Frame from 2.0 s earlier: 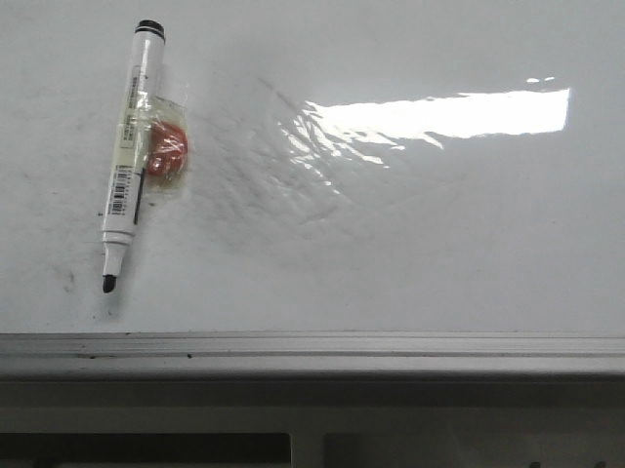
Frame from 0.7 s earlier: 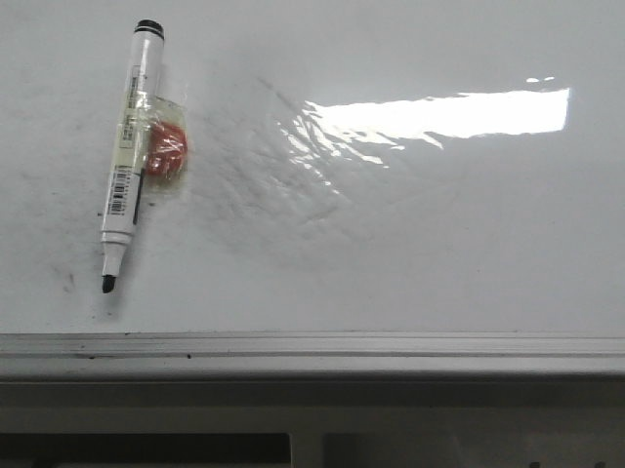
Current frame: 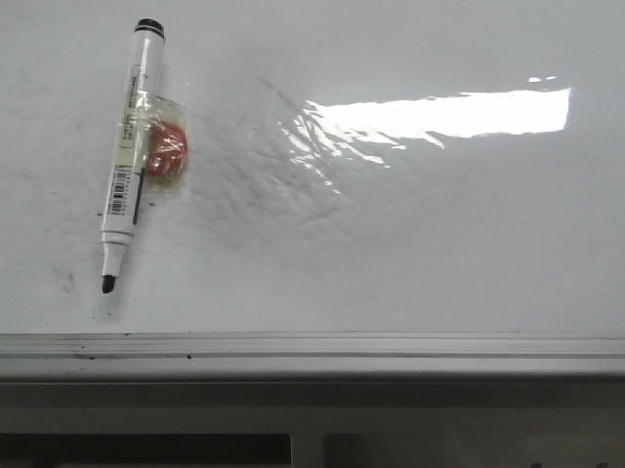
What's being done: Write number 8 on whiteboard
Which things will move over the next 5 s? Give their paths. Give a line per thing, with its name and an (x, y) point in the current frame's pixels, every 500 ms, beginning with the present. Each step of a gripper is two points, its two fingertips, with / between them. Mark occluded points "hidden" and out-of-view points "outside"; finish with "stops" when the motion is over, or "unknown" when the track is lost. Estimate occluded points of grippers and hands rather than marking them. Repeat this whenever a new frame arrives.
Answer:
white marker with taped red magnet: (138, 153) (139, 153) (141, 152) (139, 153) (139, 153) (161, 152) (190, 164) (220, 176) (218, 170) (217, 164) hidden
left gripper: outside outside outside (32, 154)/(0, 180) (129, 182)/(127, 195) (157, 192)/(165, 203) (168, 209)/(181, 230) (173, 220)/(193, 262) (164, 205)/(189, 263) (156, 190)/(185, 264) outside
right gripper: outside outside outside outside outside outside outside (413, 124)/(474, 128) (306, 123)/(365, 130) (200, 122)/(256, 132) outside

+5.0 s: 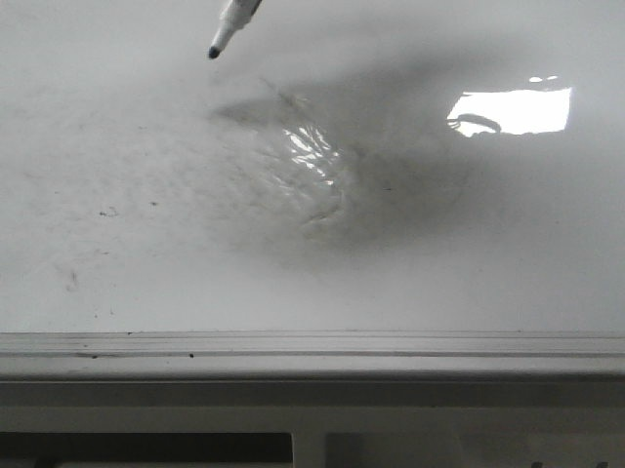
white marker with taped red magnet: hidden (311, 15) (316, 54) (263, 68) (210, 82) (164, 104) (124, 131) (82, 156) (73, 158) stops
left gripper: outside outside outside outside (159, 141)/(192, 198) (145, 155)/(173, 199) (121, 176)/(141, 200) (93, 195)/(106, 201) (65, 170)/(68, 196) (41, 137)/(30, 190) (21, 110)/(0, 185)
right gripper: outside outside (323, 4)/(358, 13) (263, 14)/(307, 23) (202, 25)/(255, 33) (169, 34)/(242, 44) (154, 42)/(254, 55) (143, 49)/(264, 64) outside outside outside

